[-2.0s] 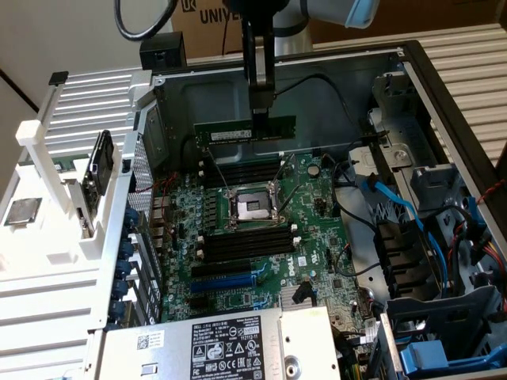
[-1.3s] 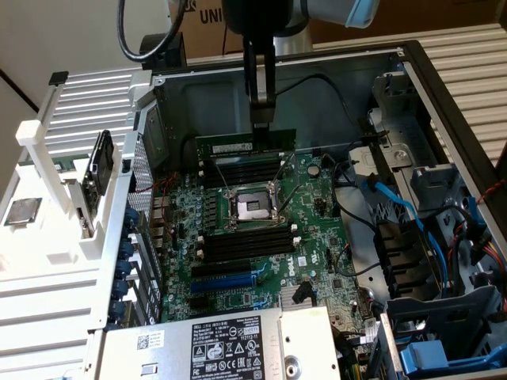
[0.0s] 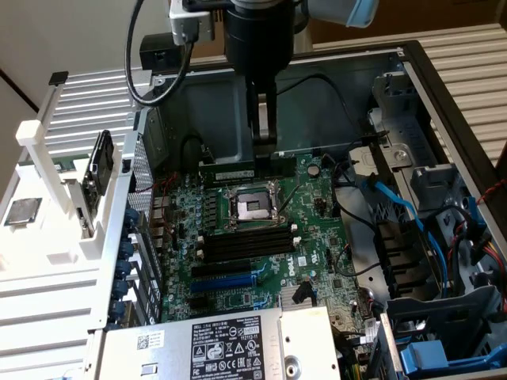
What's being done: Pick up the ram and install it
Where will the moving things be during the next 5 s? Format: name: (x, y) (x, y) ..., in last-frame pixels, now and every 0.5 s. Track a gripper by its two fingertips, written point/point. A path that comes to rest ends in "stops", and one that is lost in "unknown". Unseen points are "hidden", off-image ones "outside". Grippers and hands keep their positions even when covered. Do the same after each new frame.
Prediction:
green RAM stick: (248, 171) (249, 185) (250, 194) (250, 201) (248, 206) (247, 209) (247, 211) (246, 212) (246, 214) (247, 217) (247, 219)
black robot gripper: (263, 169)/(263, 166) (265, 183)/(265, 180) (266, 193)/(266, 190) (266, 200)/(266, 197) (264, 205)/(264, 202) (263, 208)/(263, 205) (261, 210)/(261, 207) (261, 212)/(261, 208) (261, 213)/(261, 210) (262, 215)/(262, 212) (263, 218)/(263, 215)

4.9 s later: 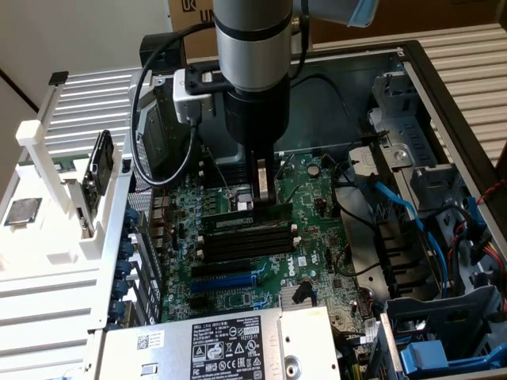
green RAM stick: (247, 218) (248, 222) (248, 226) (249, 229) (249, 230) (249, 231) stops
black robot gripper: (262, 217)/(262, 214) (263, 221)/(263, 218) (264, 225)/(264, 221) (264, 227)/(264, 224) (265, 228)/(265, 225) (265, 229)/(265, 226) (265, 230)/(265, 226) stops

